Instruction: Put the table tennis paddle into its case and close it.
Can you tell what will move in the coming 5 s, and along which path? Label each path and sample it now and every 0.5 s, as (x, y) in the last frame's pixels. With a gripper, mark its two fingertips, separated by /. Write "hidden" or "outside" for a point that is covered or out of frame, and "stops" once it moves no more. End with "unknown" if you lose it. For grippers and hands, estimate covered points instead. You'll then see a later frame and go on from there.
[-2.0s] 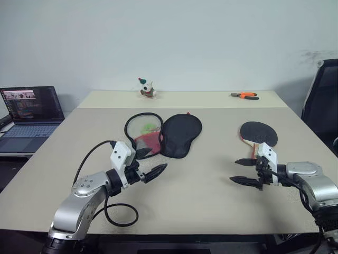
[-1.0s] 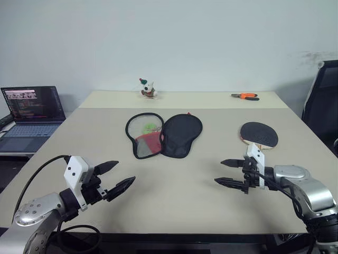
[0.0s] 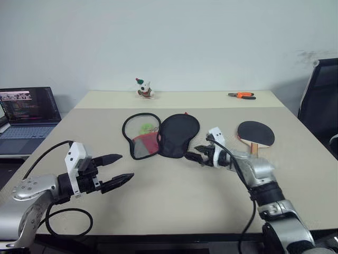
red and black paddle case: (161, 135) (159, 135) (165, 133) (171, 132) (182, 132) (187, 139) (192, 143) (195, 144) (195, 144) (193, 144) (191, 144)
green ring zipper charm: (147, 129) (145, 130) (149, 129) (153, 128) (161, 125) (166, 125) (170, 126) (174, 127) (173, 128) (171, 128) (170, 128)
left gripper: (123, 156)/(134, 174) (118, 152)/(130, 169) (120, 151)/(132, 169) (122, 150)/(135, 168) (129, 151)/(140, 169) (135, 158)/(144, 178) (136, 158)/(145, 179) (137, 155)/(145, 177) (138, 152)/(146, 174) (139, 148)/(147, 169) (140, 146)/(148, 166)
right gripper: (194, 148)/(183, 155) (178, 147)/(173, 152) (188, 143)/(184, 147) (197, 140)/(195, 143) (210, 139)/(209, 142) (218, 148)/(217, 151) (221, 153)/(220, 156) (223, 154)/(221, 157) (233, 152)/(229, 155) (244, 148)/(237, 150) (252, 145)/(245, 146)

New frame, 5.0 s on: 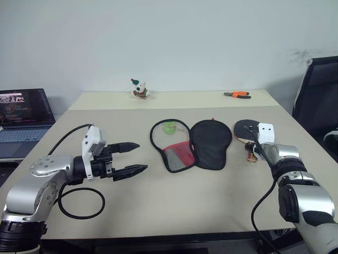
table tennis paddle: (251, 137) (243, 134) (220, 131) (217, 137) stops
red and black paddle case: (191, 144) (193, 144) (194, 144) (195, 144) (195, 144) (195, 144) (195, 144) (195, 144) (196, 144) (198, 142) (205, 141)
green ring zipper charm: (170, 128) (171, 127) (172, 126) (172, 126) (172, 126) (172, 126) (172, 126) (172, 126) (174, 126) (175, 126) (177, 125)
left gripper: (140, 146)/(148, 166) (138, 145)/(146, 165) (135, 142)/(144, 162) (135, 141)/(144, 162) (135, 141)/(144, 161) (126, 138)/(138, 155) (132, 144)/(143, 155) (145, 147)/(145, 148) (157, 148)/(158, 149) (174, 142)/(175, 144) (177, 136)/(178, 137)
right gripper: (252, 145)/(245, 146) (246, 142)/(240, 143) (224, 140)/(218, 142) (221, 146)/(215, 148) (222, 146)/(209, 151) (224, 132)/(207, 139) (226, 139)/(219, 152) (228, 145)/(221, 159) (229, 146)/(221, 160) (230, 147)/(222, 161) (231, 146)/(225, 157)

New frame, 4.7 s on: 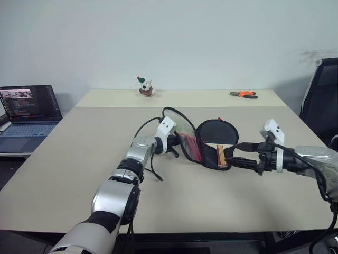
table tennis paddle: (218, 139) (217, 139) (217, 139) (216, 139) (212, 139) (202, 139) (185, 145) (179, 157) (181, 167) (182, 174) (183, 180)
red and black paddle case: (202, 140) (207, 141) (212, 142) (215, 143) (211, 143) (202, 143) (185, 149) (178, 161) (180, 173) (182, 180) (182, 186)
green ring zipper charm: (177, 125) (177, 126) (176, 126) (175, 127) (171, 128) (166, 129) (160, 129) (158, 134) (157, 140) (156, 145) (155, 149)
left gripper: (183, 138)/(183, 140) (173, 134)/(174, 136) (164, 130)/(165, 132) (156, 126)/(156, 128) (151, 123)/(151, 125) (135, 142)/(136, 144) (131, 158)/(132, 160) (133, 172)/(134, 173) (133, 180)/(133, 182) (134, 183)/(134, 185) (136, 184)/(136, 186)
right gripper: (232, 146)/(224, 159) (231, 145)/(225, 155) (229, 145)/(226, 150) (227, 144)/(224, 147) (220, 147)/(217, 150) (207, 148)/(206, 151) (189, 153)/(188, 156) (183, 165)/(182, 168) (186, 177)/(185, 180) (187, 185)/(187, 188) (189, 192)/(188, 195)

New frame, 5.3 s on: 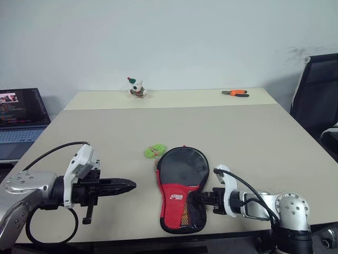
green ring zipper charm: (155, 151) (155, 151) (155, 151) (159, 151) (159, 151) (159, 150) (159, 147) (159, 144) (163, 139) (175, 140) hidden
left gripper: (136, 184)/(136, 186) (138, 182)/(138, 184) (138, 174)/(139, 176) (126, 159)/(136, 167) (131, 148)/(146, 157) (146, 148)/(158, 154) (151, 146)/(159, 150) (156, 144)/(160, 147) (163, 140)/(164, 142) (177, 141)/(178, 143) (193, 143)/(194, 145)
right gripper: (191, 195)/(190, 198) (189, 194)/(187, 199) (204, 169)/(190, 181) (187, 164)/(175, 178) (183, 166)/(170, 179) (182, 168)/(169, 181) (183, 168)/(169, 181) (183, 169)/(170, 182) (183, 173)/(170, 187) (182, 181)/(169, 197) (183, 184)/(171, 202)

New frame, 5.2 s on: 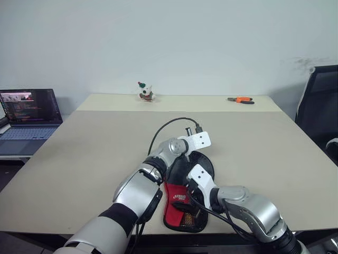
left gripper: (200, 144)/(201, 146) (198, 142)/(202, 145) (176, 136)/(186, 140) (136, 137)/(146, 142) (160, 151)/(168, 159) (180, 163)/(187, 173) (183, 165)/(189, 176) (184, 166)/(189, 178) (185, 167)/(190, 179) (187, 167)/(192, 180) (192, 167)/(195, 180)
right gripper: (184, 185)/(172, 204) (183, 184)/(170, 202) (183, 181)/(168, 199) (193, 183)/(180, 195) (209, 156)/(197, 169) (220, 137)/(210, 148) (212, 140)/(206, 151) (206, 143)/(204, 150) (206, 144)/(205, 148) (208, 144)/(207, 147) (210, 145)/(210, 148)

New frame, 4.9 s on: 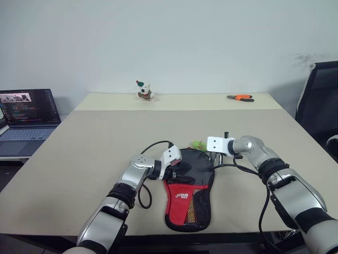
table tennis paddle: (189, 184) (192, 184) (194, 184) (194, 184) (194, 184) (194, 184) (194, 184) (194, 184) (194, 184) stops
red and black paddle case: (189, 190) (191, 190) (193, 190) (193, 190) (194, 190) (193, 190) (193, 190) (193, 190) (193, 191) (195, 192) (196, 192)
green ring zipper charm: (200, 146) (218, 151) (231, 171) (238, 196) (240, 213) (232, 212) (232, 213) (236, 214) (242, 218) (242, 231) (239, 252)
left gripper: (192, 167)/(195, 180) (193, 168)/(197, 181) (195, 168)/(198, 181) (196, 168)/(200, 181) (198, 168)/(201, 181) (198, 167)/(202, 180) (199, 168)/(202, 182) (199, 170)/(202, 183) (199, 170)/(202, 184) (201, 171)/(204, 185) (202, 171)/(206, 185)
right gripper: (208, 146)/(207, 148) (226, 151)/(225, 154) (237, 174)/(236, 177) (241, 202)/(240, 205) (247, 221)/(248, 229) (248, 223)/(253, 244) (235, 199)/(238, 220) (236, 196)/(237, 209) (239, 207)/(239, 211) (241, 224)/(241, 227) (242, 249)/(243, 252)

